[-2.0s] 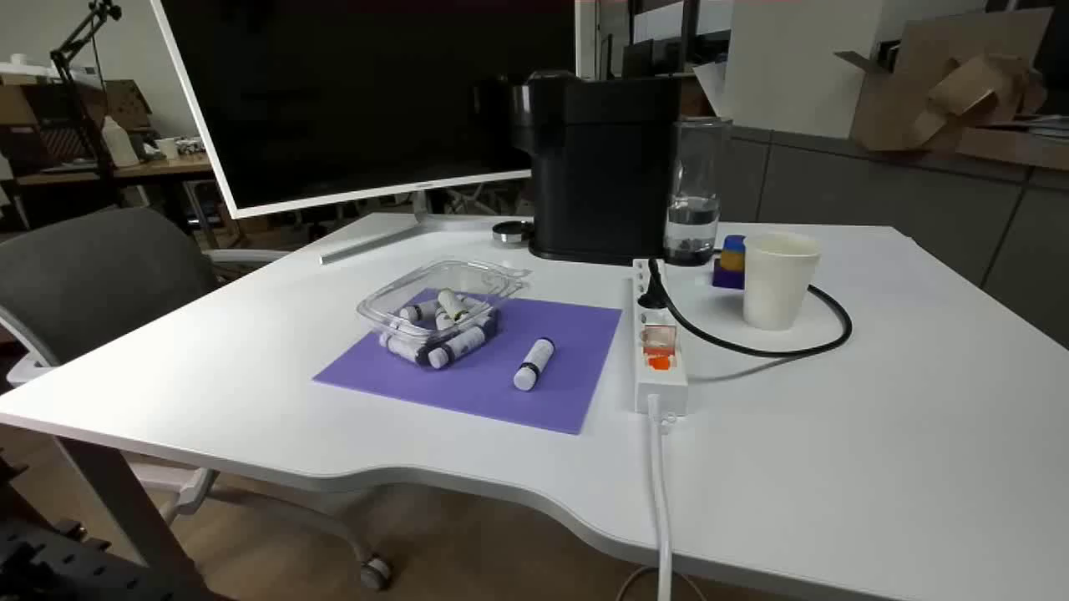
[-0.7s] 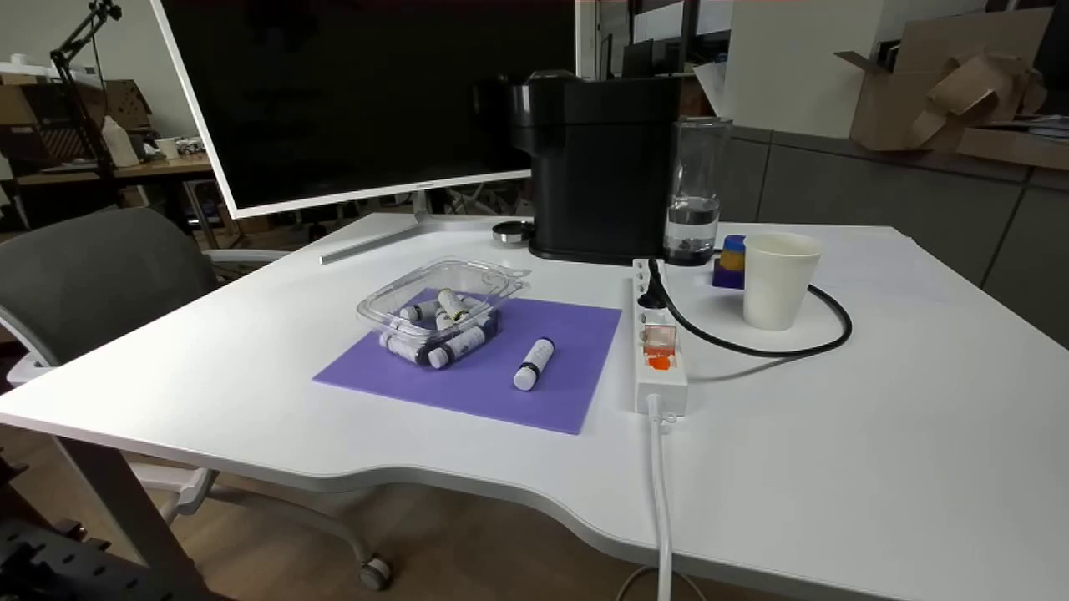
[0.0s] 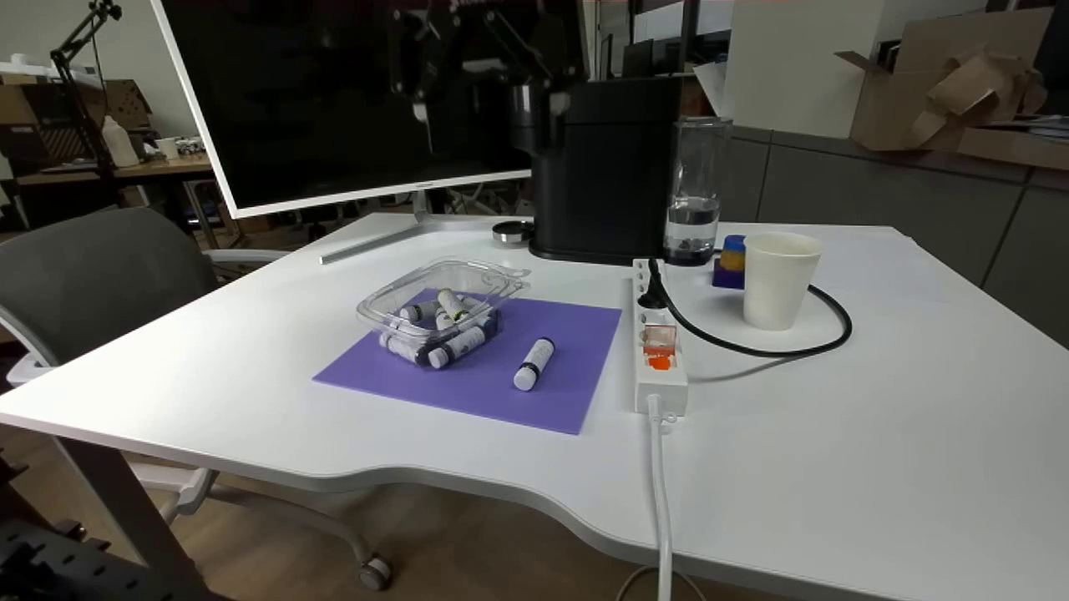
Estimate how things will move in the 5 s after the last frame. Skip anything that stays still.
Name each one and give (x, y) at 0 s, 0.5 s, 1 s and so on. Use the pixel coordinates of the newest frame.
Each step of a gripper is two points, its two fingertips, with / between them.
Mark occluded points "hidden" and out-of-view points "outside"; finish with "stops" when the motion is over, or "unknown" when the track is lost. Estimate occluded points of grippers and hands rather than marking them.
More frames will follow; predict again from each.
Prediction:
black robot gripper: (433, 154)/(553, 149) (458, 193)/(559, 189) (483, 239)/(571, 238) (494, 277)/(570, 279) (485, 276)/(557, 283) (475, 276)/(544, 287) (468, 277)/(538, 287) (465, 278)/(534, 284) (454, 272)/(523, 279) (433, 256)/(504, 266) (413, 240)/(484, 254)

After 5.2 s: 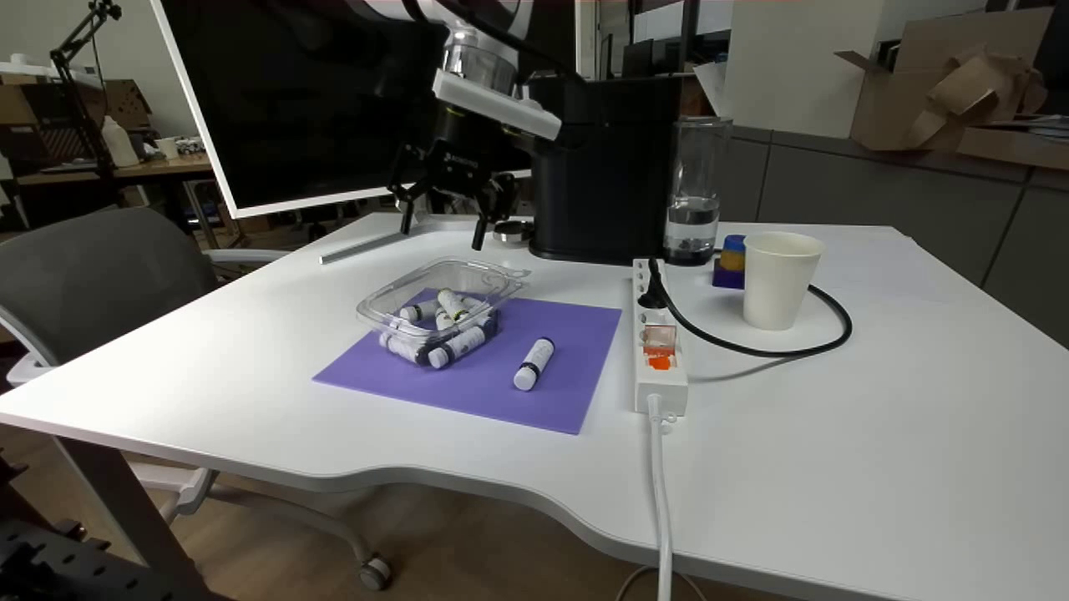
clear plastic lid: (443, 294) (443, 294) (442, 294) (440, 295) (434, 292) (426, 285) (404, 283) (385, 280) (377, 273) (379, 264) (366, 239)
black robot gripper: (404, 234)/(476, 249) (462, 258)/(526, 254) (471, 271)/(534, 263) (456, 280)/(521, 274) (442, 275)/(508, 274) (429, 258)/(495, 265) (403, 239)/(472, 259) (379, 218)/(454, 251) (367, 208)/(445, 246) (378, 207)/(452, 238) (354, 204)/(424, 240)

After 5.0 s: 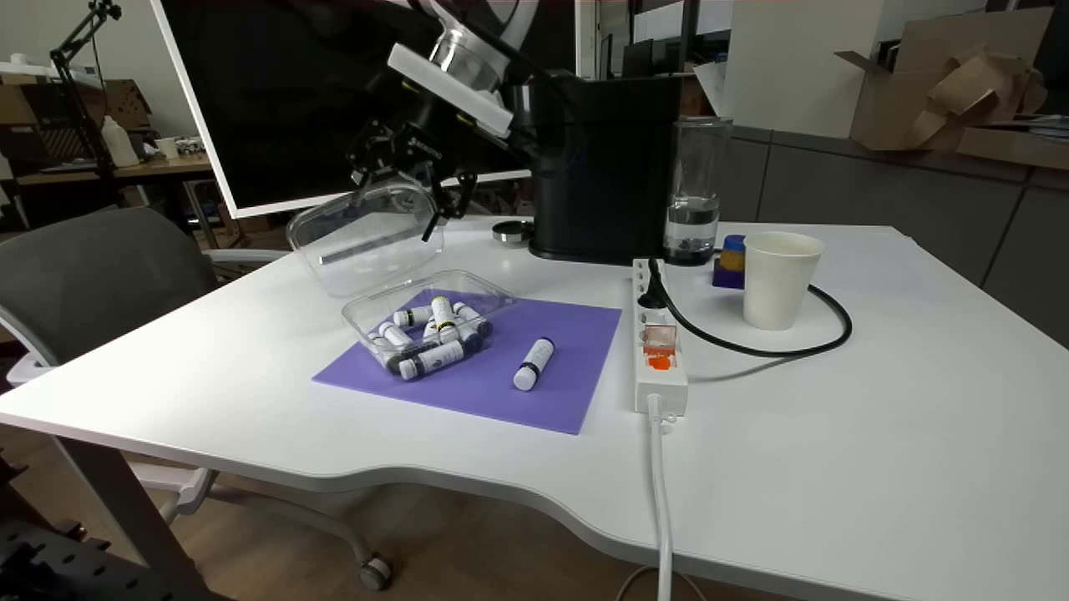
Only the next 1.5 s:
clear plastic lid: (366, 239) (360, 232) (376, 277) (381, 296)
black robot gripper: (354, 204)/(424, 240) (369, 202)/(436, 219) (354, 151)/(424, 167) (372, 143)/(448, 153)

